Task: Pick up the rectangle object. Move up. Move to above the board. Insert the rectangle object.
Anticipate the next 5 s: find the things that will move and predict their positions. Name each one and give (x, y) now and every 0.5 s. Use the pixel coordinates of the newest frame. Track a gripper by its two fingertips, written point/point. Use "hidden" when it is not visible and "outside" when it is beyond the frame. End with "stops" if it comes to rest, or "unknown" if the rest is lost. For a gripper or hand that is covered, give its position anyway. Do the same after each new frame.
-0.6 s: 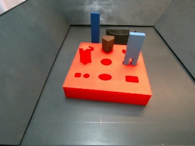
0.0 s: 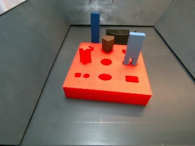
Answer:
dark blue rectangular block: (95, 32) (95, 32) (95, 32) (95, 32) (95, 32) (96, 31) (97, 30) (96, 17) (87, 6) (80, 0) (90, 0)
gripper: (113, 3)/(92, 3) (112, 10)/(91, 9) (108, 21)/(88, 19) (107, 26)/(87, 23) (101, 25)/(92, 24) (101, 26)/(92, 25) (103, 24)/(94, 24) (103, 10)/(93, 10) outside outside outside

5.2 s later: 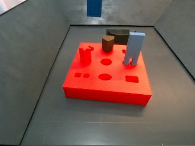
dark blue rectangular block: (96, 0) (100, 0) (114, 0) (127, 9) (140, 18) (145, 28) (145, 39) (143, 49) (140, 54) (137, 62) (135, 69)
gripper: outside outside outside outside (154, 2)/(135, 2) (161, 18)/(141, 17) (154, 38)/(137, 37) (155, 44)/(138, 44) (150, 48)/(134, 47) (147, 55)/(131, 54) (144, 65)/(129, 64)

